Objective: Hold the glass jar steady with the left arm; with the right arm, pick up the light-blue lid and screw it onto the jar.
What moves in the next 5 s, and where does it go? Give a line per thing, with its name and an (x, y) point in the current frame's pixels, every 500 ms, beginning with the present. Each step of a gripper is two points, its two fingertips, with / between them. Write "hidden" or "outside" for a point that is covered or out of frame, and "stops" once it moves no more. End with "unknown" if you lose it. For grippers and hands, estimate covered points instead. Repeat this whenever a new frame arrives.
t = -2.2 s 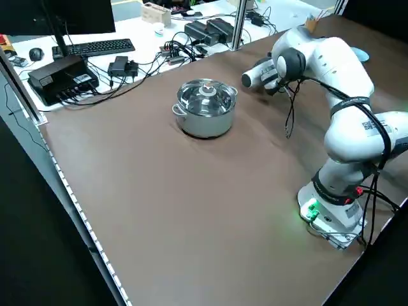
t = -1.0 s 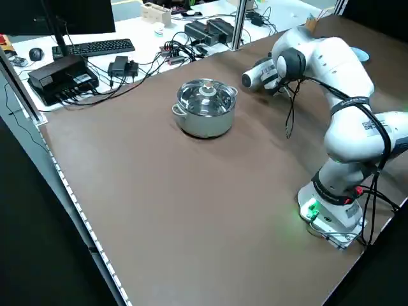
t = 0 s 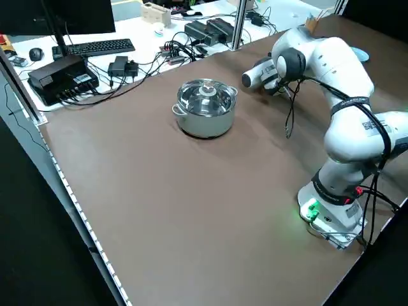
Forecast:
black robot gripper: (273, 69)/(288, 64) (271, 69)/(287, 64) (269, 69)/(285, 65) (267, 69)/(283, 65) (264, 69)/(280, 65) (263, 68)/(280, 64) (264, 67)/(280, 63) (263, 67)/(280, 62) (262, 68)/(279, 63) (261, 70)/(278, 65) (258, 69)/(276, 64)

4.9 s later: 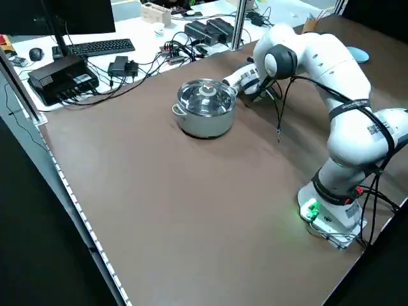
black robot gripper: (259, 71)/(277, 66) (254, 64)/(273, 58) (249, 56)/(269, 50) (246, 49)/(266, 42) (244, 45)/(265, 38) (241, 49)/(263, 42) (240, 50)/(261, 43) (243, 26)/(262, 23) (242, 21)/(262, 19) (242, 16)/(263, 15) (238, 11)/(259, 10)

